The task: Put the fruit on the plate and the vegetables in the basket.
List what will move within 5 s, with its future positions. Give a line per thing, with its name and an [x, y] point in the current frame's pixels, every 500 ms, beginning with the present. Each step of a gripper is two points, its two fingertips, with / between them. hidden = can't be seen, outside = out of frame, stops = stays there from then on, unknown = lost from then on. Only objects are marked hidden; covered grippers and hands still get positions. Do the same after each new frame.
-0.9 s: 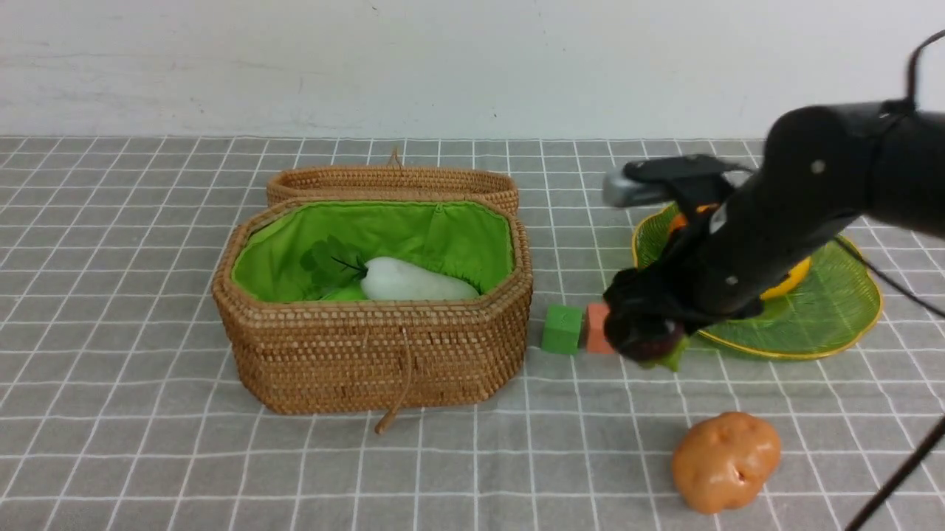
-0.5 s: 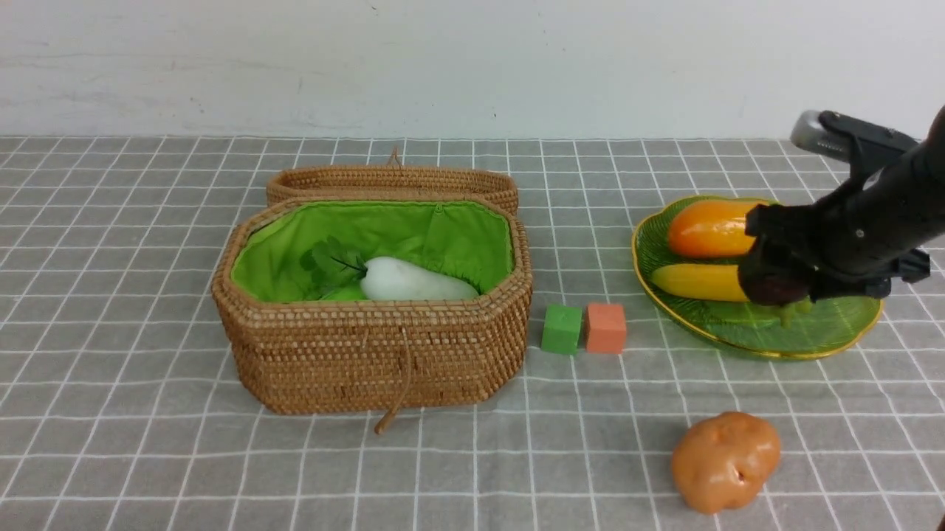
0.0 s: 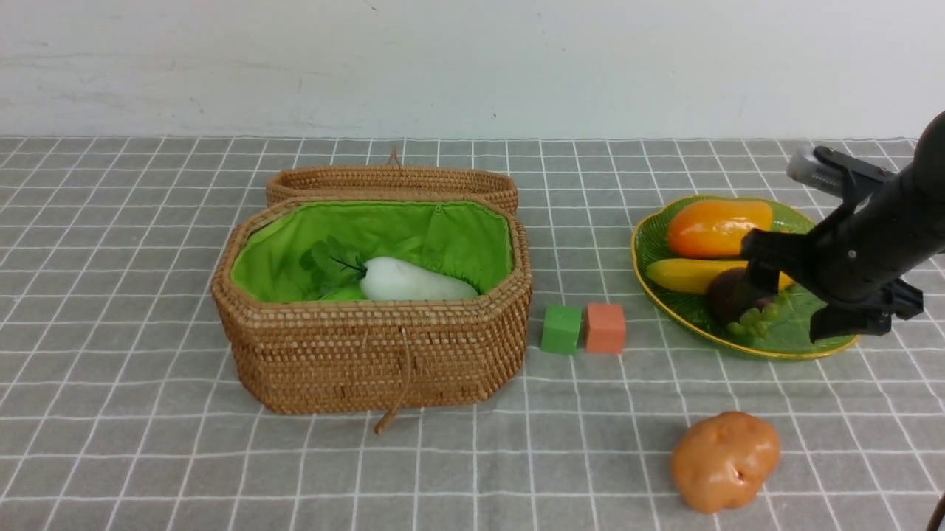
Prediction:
orange-brown potato: [725, 460] [723, 453] [721, 445] [709, 434] [638, 295] [543, 286] [467, 279] stops
robot's right gripper: [735, 300]/[807, 325] [694, 410]/[769, 447] [692, 418]/[758, 449] [687, 404]/[743, 420] [621, 278]/[673, 286] [439, 177]/[487, 179] [536, 200]/[573, 202] [694, 229]/[694, 229] [828, 120]/[829, 120] outside outside

